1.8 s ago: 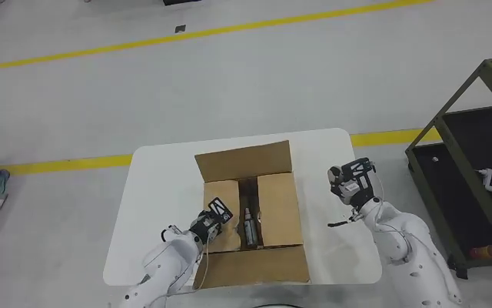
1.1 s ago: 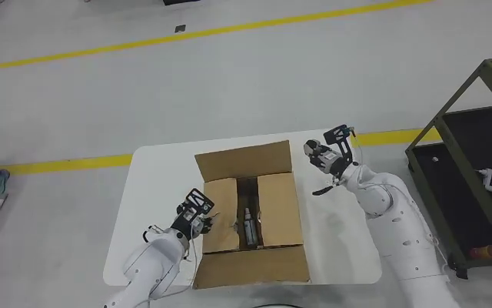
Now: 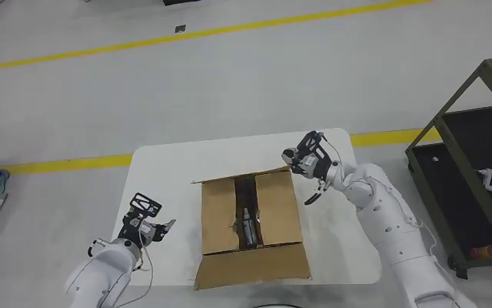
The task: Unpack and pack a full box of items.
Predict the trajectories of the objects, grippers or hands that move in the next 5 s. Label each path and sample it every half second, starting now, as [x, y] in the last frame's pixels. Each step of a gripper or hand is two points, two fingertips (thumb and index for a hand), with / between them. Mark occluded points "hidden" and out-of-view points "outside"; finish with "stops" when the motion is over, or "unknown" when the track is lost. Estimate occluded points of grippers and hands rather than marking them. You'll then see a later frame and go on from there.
robot's left gripper: [134, 201]/[176, 223] [138, 215]/[172, 246] [172, 229]/[194, 270] [181, 230]/[201, 274] [178, 236]/[197, 281] [186, 226]/[209, 269] [180, 203]/[212, 236] [180, 200]/[213, 228] [175, 197]/[209, 225] [149, 209]/[185, 233] [168, 213]/[198, 239]
robot's right gripper: [281, 156]/[281, 156] [283, 173]/[283, 173] [279, 182]/[279, 181] [276, 183]/[276, 182] [274, 186]/[274, 185] [275, 188]/[275, 187] [280, 184]/[280, 183] [280, 184]/[280, 184] [263, 197]/[264, 197] stops

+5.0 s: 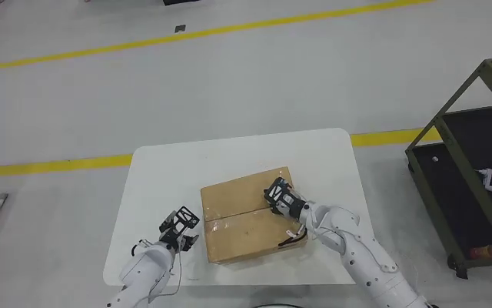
clear packing tape strip: hidden [198, 220] [198, 218] [200, 216] hidden hidden hidden [200, 218] [200, 214] [203, 211] [210, 209]
robot's left gripper: [168, 213]/[198, 239] [167, 206]/[202, 226] [157, 201]/[196, 217] [163, 193]/[203, 210] [173, 188]/[213, 209] [158, 213]/[194, 234] [177, 210]/[208, 235] [167, 201]/[203, 217] [169, 197]/[206, 214] [172, 190]/[210, 208] [180, 182]/[220, 203]

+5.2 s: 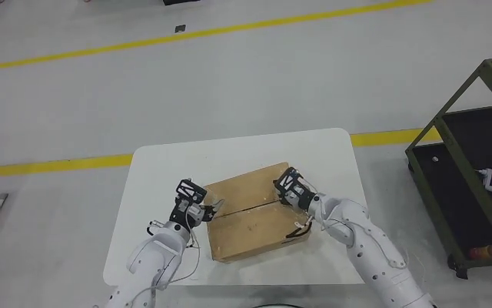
clear packing tape strip: [213, 208] [224, 211] [234, 214] [235, 213] [241, 211] [244, 210] stops
robot's left gripper: [185, 180]/[225, 202] [198, 181]/[236, 207] [221, 183]/[257, 215] [207, 184]/[245, 215] [160, 190]/[203, 207] [153, 191]/[197, 206] [157, 193]/[200, 210] [159, 193]/[201, 210] [162, 192]/[203, 210] [167, 192]/[207, 212] [170, 193]/[209, 214]
robot's right gripper: [272, 185]/[273, 185] [296, 177]/[296, 177] [312, 176]/[312, 176] [303, 178]/[309, 172] [277, 200]/[297, 161] [268, 206]/[282, 164] [261, 195]/[266, 176] [260, 183]/[260, 182] [262, 180]/[263, 180] [270, 190]/[270, 189] [273, 192]/[273, 192]

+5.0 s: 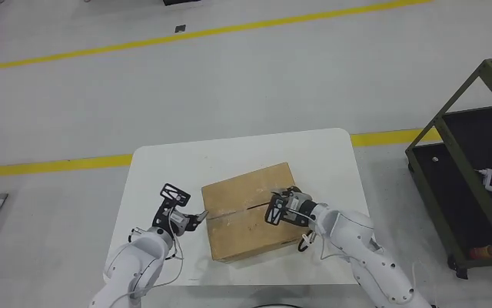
robot's left gripper: [170, 193]/[209, 214] [174, 192]/[213, 215] [174, 191]/[213, 214] [191, 196]/[215, 212] [218, 212]/[219, 212] [220, 213]/[221, 213] [221, 208]/[221, 209] [232, 210]/[232, 210] stops
robot's right gripper: [273, 192]/[273, 192] [279, 195]/[279, 195] [280, 197]/[281, 196] [280, 197]/[281, 197] [281, 197]/[281, 197] [281, 197]/[282, 196] [283, 198]/[283, 197] [282, 198]/[282, 198] [281, 202]/[285, 190] [298, 193]/[308, 178] [298, 173]/[298, 173]

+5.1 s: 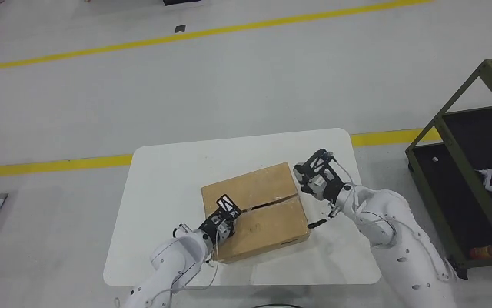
robot's left gripper: [235, 213]/[236, 213] [235, 214]/[235, 214] [235, 214]/[235, 214] [232, 210]/[234, 213] [215, 199]/[244, 230] [212, 197]/[243, 228] [190, 194]/[225, 222] [160, 193]/[201, 209] [151, 192]/[193, 205] [160, 191]/[201, 206] [165, 190]/[205, 206]
robot's right gripper: [292, 171]/[293, 171] [264, 169]/[264, 169] [249, 177]/[249, 176] [259, 189]/[259, 189] [273, 200]/[273, 200] [279, 187]/[279, 187] [289, 174]/[289, 174] [244, 184]/[244, 184] [244, 187]/[244, 186] [264, 190]/[264, 189] [272, 199]/[272, 199]

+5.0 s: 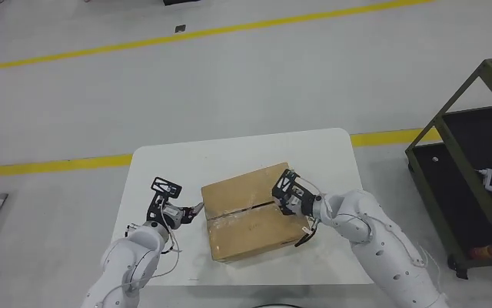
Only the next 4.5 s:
robot's left gripper: [165, 190]/[205, 206] [158, 190]/[199, 204] [158, 189]/[199, 202] [159, 190]/[200, 203] [156, 190]/[197, 203] [154, 189]/[196, 202] [156, 188]/[197, 202] [157, 187]/[197, 202] [161, 187]/[201, 203] [165, 187]/[205, 205]
robot's right gripper: [272, 199]/[272, 199] [266, 191]/[270, 183] [267, 183]/[289, 167] [267, 184]/[291, 171] [256, 177]/[274, 172] [251, 176]/[263, 173] [255, 173]/[255, 173] [261, 181]/[261, 181] [270, 190]/[270, 190] [279, 194]/[280, 194]

